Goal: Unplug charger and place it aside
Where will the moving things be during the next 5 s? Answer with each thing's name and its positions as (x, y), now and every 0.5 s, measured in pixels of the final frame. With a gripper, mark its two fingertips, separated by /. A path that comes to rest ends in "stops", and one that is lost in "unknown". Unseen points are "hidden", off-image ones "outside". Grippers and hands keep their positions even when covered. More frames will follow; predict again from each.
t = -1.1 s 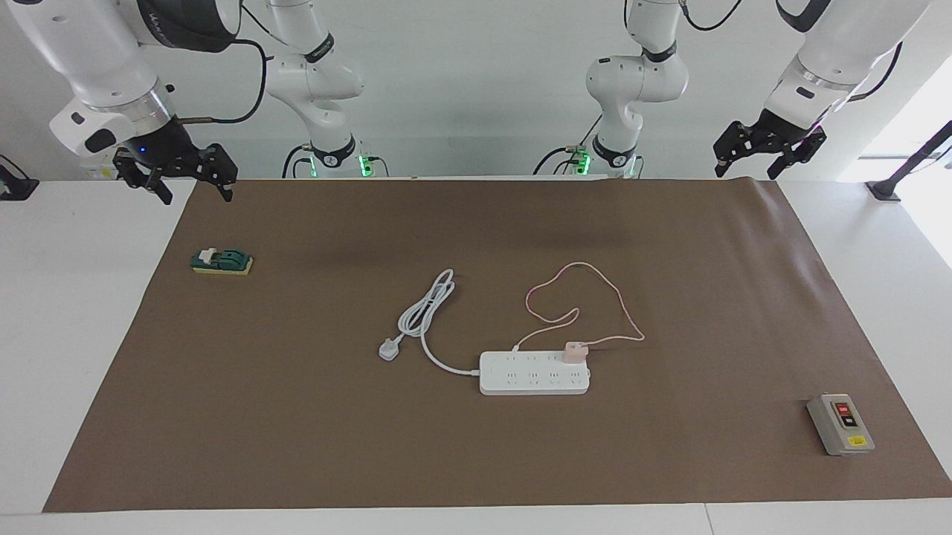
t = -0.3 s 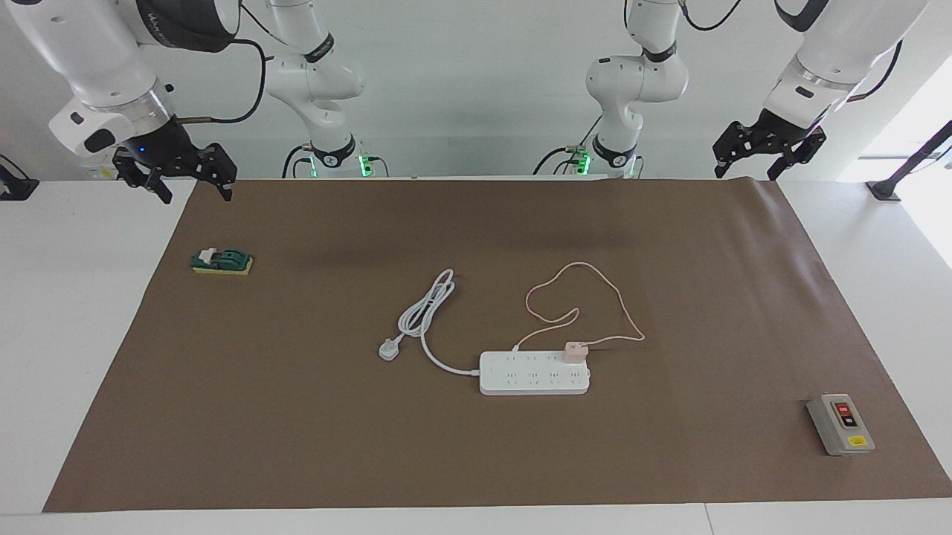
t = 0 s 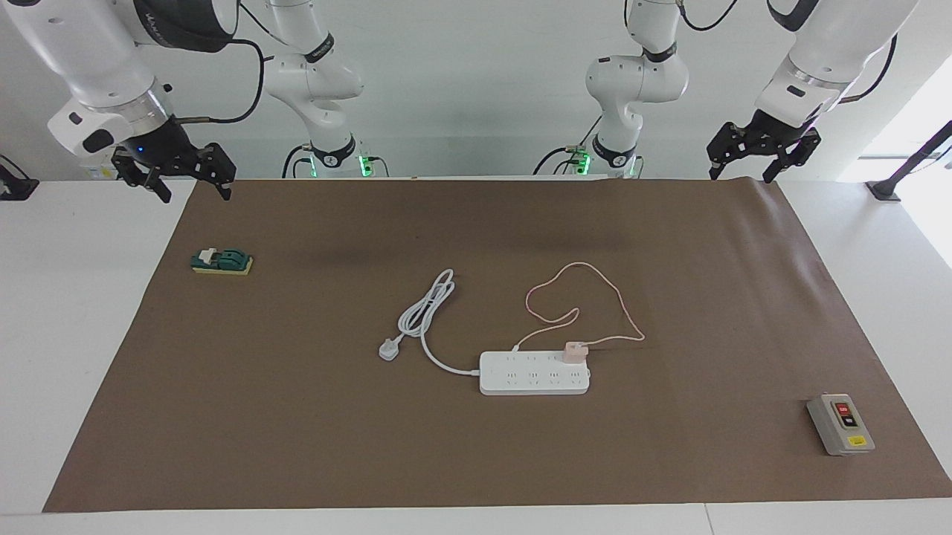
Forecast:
robot's left gripper: (717, 175)/(766, 178) (719, 185)/(761, 174) (695, 229)/(706, 198) (642, 299)/(642, 260) (607, 347)/(601, 307) (594, 356)/(587, 315) (587, 361)/(580, 321) (582, 369)/(575, 332) (581, 361)/(579, 348) stops
robot's right gripper: (169, 197)/(225, 195) (187, 202)/(238, 203) (297, 249)/(331, 263) (408, 283)/(426, 314) (469, 307)/(480, 344) (488, 340)/(494, 381) (496, 353)/(502, 394) (499, 353)/(506, 394) stops

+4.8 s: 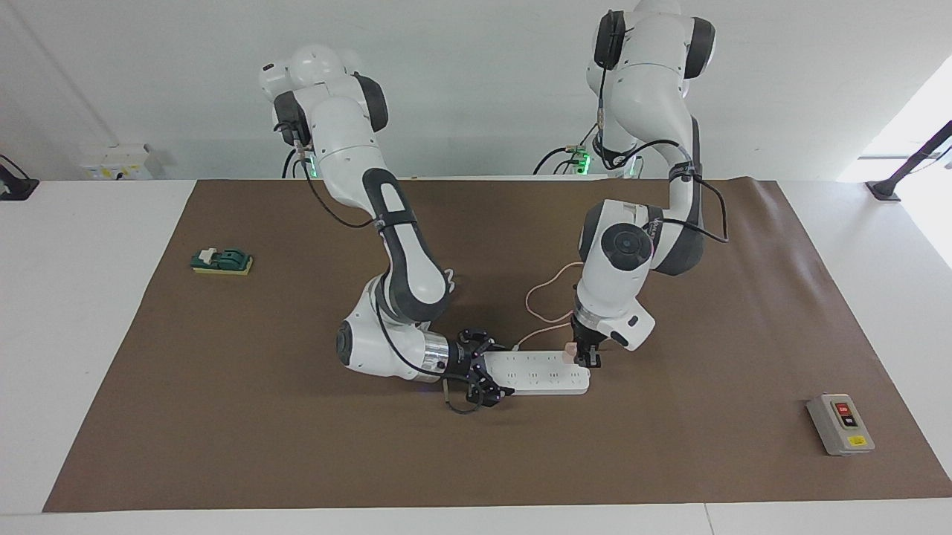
pink charger with cable: (576, 352) (576, 352) (585, 345) (616, 316) (663, 276) (690, 268) (692, 277) (703, 284) stops
robot's left gripper: (581, 361)/(579, 348) (581, 361)/(579, 348) (584, 357)/(583, 344) (612, 333)/(612, 320) (671, 275)/(682, 267) (688, 270)/(701, 269) (686, 279)/(698, 277) (717, 273)/(750, 265) (754, 254)/(791, 246) (765, 214)/(809, 208) (720, 208)/(767, 207)
robot's right gripper: (501, 352)/(510, 391) (502, 354)/(510, 392) (502, 354)/(510, 392) (502, 354)/(510, 392) (498, 350)/(506, 390) (454, 325)/(465, 364) (344, 288)/(369, 318) (252, 283)/(297, 291) (168, 252)/(225, 248) (150, 182)/(209, 176) (153, 187)/(211, 183)

